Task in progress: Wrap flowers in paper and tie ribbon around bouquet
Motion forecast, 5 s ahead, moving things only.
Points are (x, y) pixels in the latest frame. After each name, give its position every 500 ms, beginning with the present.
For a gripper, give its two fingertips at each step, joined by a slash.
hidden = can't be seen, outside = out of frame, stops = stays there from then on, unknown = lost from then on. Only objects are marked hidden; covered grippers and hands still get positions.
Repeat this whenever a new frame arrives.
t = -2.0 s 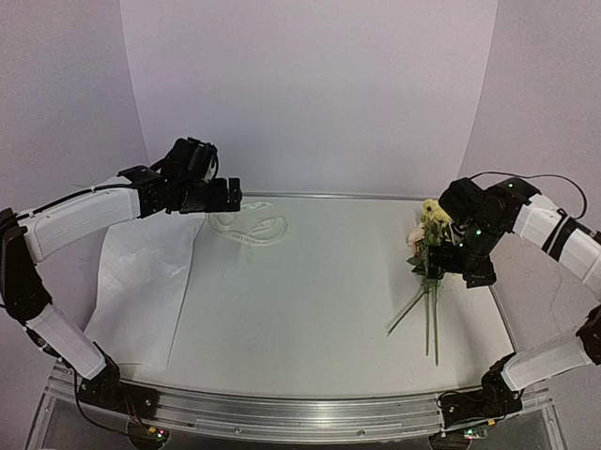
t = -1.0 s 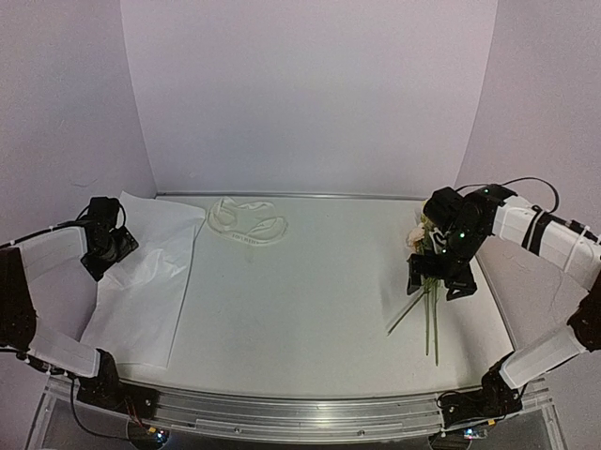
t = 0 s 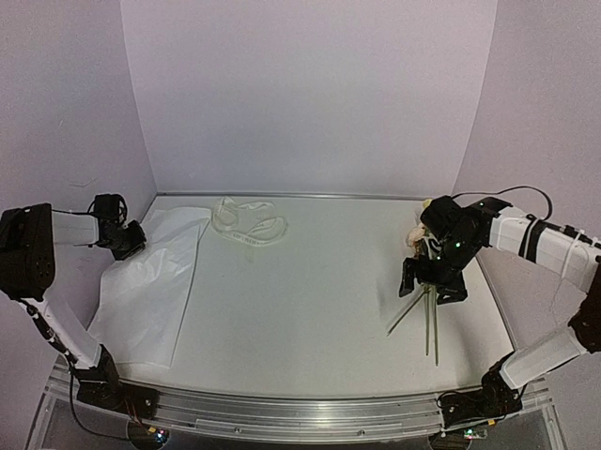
white wrapping paper: (149, 289) (179, 289) (206, 289) (229, 290) (252, 291) (210, 273) (204, 258) (251, 273) (267, 289) stops
cream ribbon: (249, 222) (262, 223) (274, 223) (283, 223) (292, 222) (295, 222) (295, 222) hidden (304, 220) stops
left gripper: (146, 244)/(142, 249) (175, 248)/(170, 253) (199, 252)/(195, 257) (209, 259)/(205, 263) (218, 266)/(215, 270) (206, 200)/(204, 203) (272, 203)/(270, 206) (337, 267)/(334, 270) (332, 276)/(307, 279) (250, 291)/(231, 297) (222, 279)/(206, 287)
right gripper: (400, 296)/(438, 304) (398, 297)/(436, 305) (394, 299)/(432, 307) (374, 307)/(412, 314) (354, 316)/(391, 320) (321, 325)/(358, 326) (326, 318)/(362, 322) (380, 299)/(416, 310) (393, 296)/(431, 307) (349, 293)/(382, 301) (315, 313)/(330, 315)

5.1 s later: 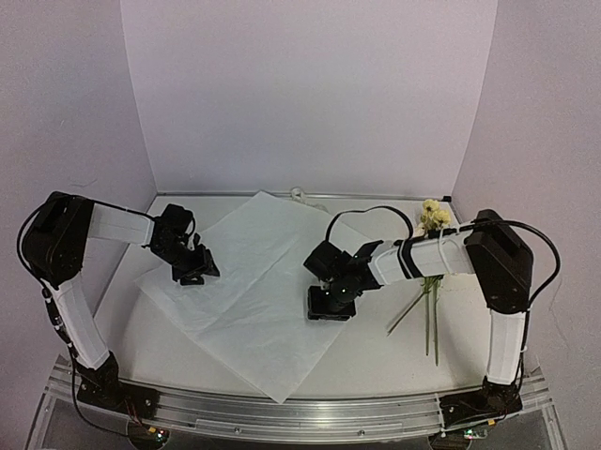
bunch of yellow and pink flowers: (433, 260) (433, 260) (433, 260) (433, 260) (432, 260) (432, 259) (424, 244) (397, 225) (322, 206) (283, 212) (282, 222)
left gripper: (220, 275)/(204, 283) (228, 263)/(212, 271) (254, 249)/(234, 257) (261, 257)/(241, 264) (269, 265)/(249, 271) (277, 273)/(256, 278) (286, 297)/(265, 299) (288, 311)/(267, 312) (264, 297)/(242, 301) (227, 288)/(205, 296) (230, 289)/(209, 297)
right gripper: (309, 318)/(319, 319) (314, 325)/(328, 326) (389, 273)/(419, 277) (401, 278)/(423, 282) (414, 284)/(428, 288) (424, 288)/(432, 292) (417, 274)/(424, 277) (391, 257)/(397, 260) (316, 240)/(322, 243) (274, 244)/(282, 247) (282, 252)/(296, 257)

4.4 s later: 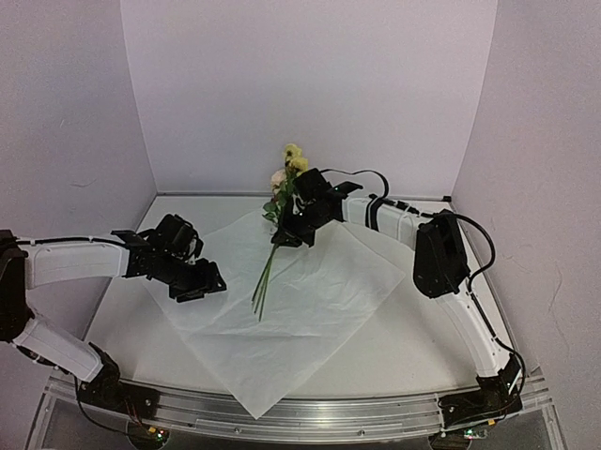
bunch of yellow and pink flowers: (284, 210) (282, 220) (281, 230) (280, 240) stops
left gripper: (226, 288)/(204, 296) (229, 288)/(208, 297) (232, 289)/(212, 297) (234, 289)/(215, 297) (224, 279)/(204, 289) (212, 275)/(192, 286) (199, 273)/(180, 284) stops
right gripper: (272, 242)/(279, 246) (280, 250)/(293, 255) (288, 259)/(307, 264) (294, 272)/(319, 279) (286, 358)/(297, 365) (271, 389)/(280, 396) (254, 407)/(264, 412) (247, 413)/(257, 419) (248, 410)/(258, 415) (251, 404)/(259, 408) (253, 397)/(259, 400)

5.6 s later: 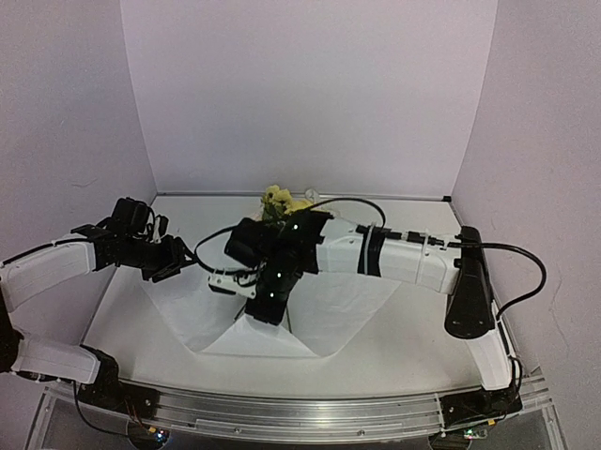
left gripper: (197, 261)/(180, 272) (218, 270)/(202, 278) (234, 290)/(221, 295) (237, 295)/(225, 299) (237, 297)/(226, 301) (240, 298)/(229, 302) (260, 312)/(248, 315) (266, 310)/(253, 313) (269, 326)/(257, 329) (271, 338)/(259, 342) (262, 339)/(250, 343)
right gripper: (247, 313)/(252, 316) (251, 285)/(255, 287) (254, 278)/(259, 280) (288, 271)/(300, 278) (304, 309)/(330, 307) (306, 325)/(331, 323) (333, 337)/(352, 334) (349, 336)/(368, 333) (342, 328)/(356, 327) (331, 331)/(340, 331) (329, 334)/(337, 335)

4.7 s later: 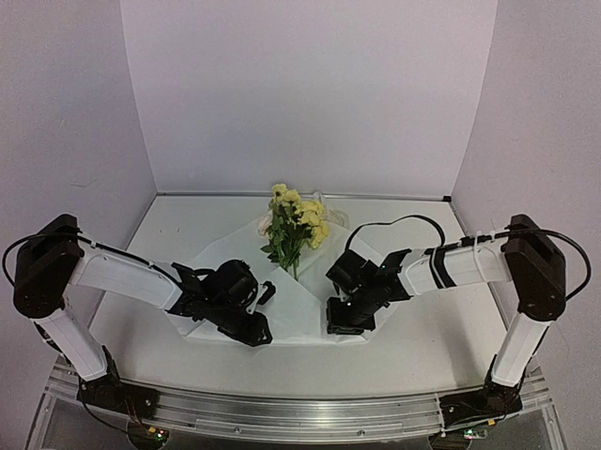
left gripper: (271, 340)/(260, 344) (255, 339)/(243, 342) (239, 337)/(227, 341) (224, 333)/(212, 338) (218, 327)/(207, 334) (227, 317)/(218, 323) (240, 311)/(232, 316) (283, 328)/(273, 334) (313, 339)/(302, 346) (322, 340)/(309, 348) (322, 339)/(310, 348)
right gripper: (329, 333)/(337, 334) (330, 335)/(338, 336) (330, 336)/(338, 338) (334, 336)/(341, 338) (341, 335)/(351, 338) (356, 338)/(373, 341) (368, 339)/(389, 343) (364, 335)/(374, 344) (365, 334)/(371, 345) (366, 334)/(372, 346) (363, 330)/(368, 343)

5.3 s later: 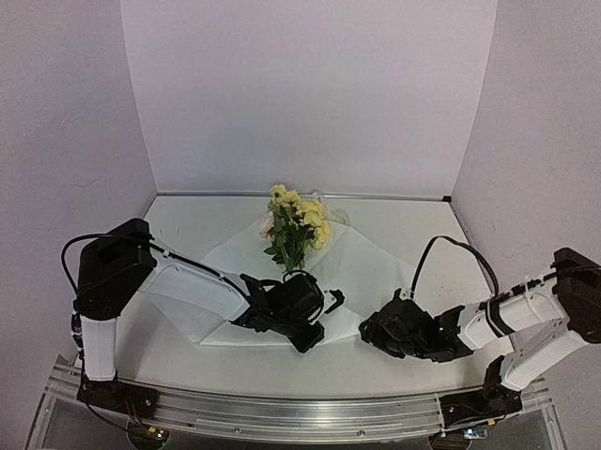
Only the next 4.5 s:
white wrapping paper: (284, 286) (284, 286) (296, 286) (309, 285) (313, 287) (313, 290) (314, 294) (316, 297) (316, 299) (305, 300)
cream ribbon: (325, 217) (325, 217) (333, 217) (344, 218) (348, 220) stops
bunch of yellow and pink flowers: (294, 244) (295, 244) (308, 245) (322, 245) (327, 247) (329, 249) (331, 252) stops
left gripper: (322, 339)/(310, 348) (324, 339)/(312, 347) (341, 338)/(328, 347) (353, 338)/(340, 347) (352, 333)/(338, 342) (351, 323)/(337, 331) (350, 312)/(335, 320) (302, 331)/(288, 336) (288, 354)/(276, 357) (292, 352)/(280, 355)
right gripper: (360, 327)/(364, 339) (363, 327)/(366, 337) (380, 324)/(381, 331) (389, 320)/(391, 325) (391, 322)/(393, 327) (394, 323)/(396, 327) (397, 323)/(399, 328) (402, 322)/(404, 326) (402, 320)/(404, 324) (372, 323)/(375, 328)

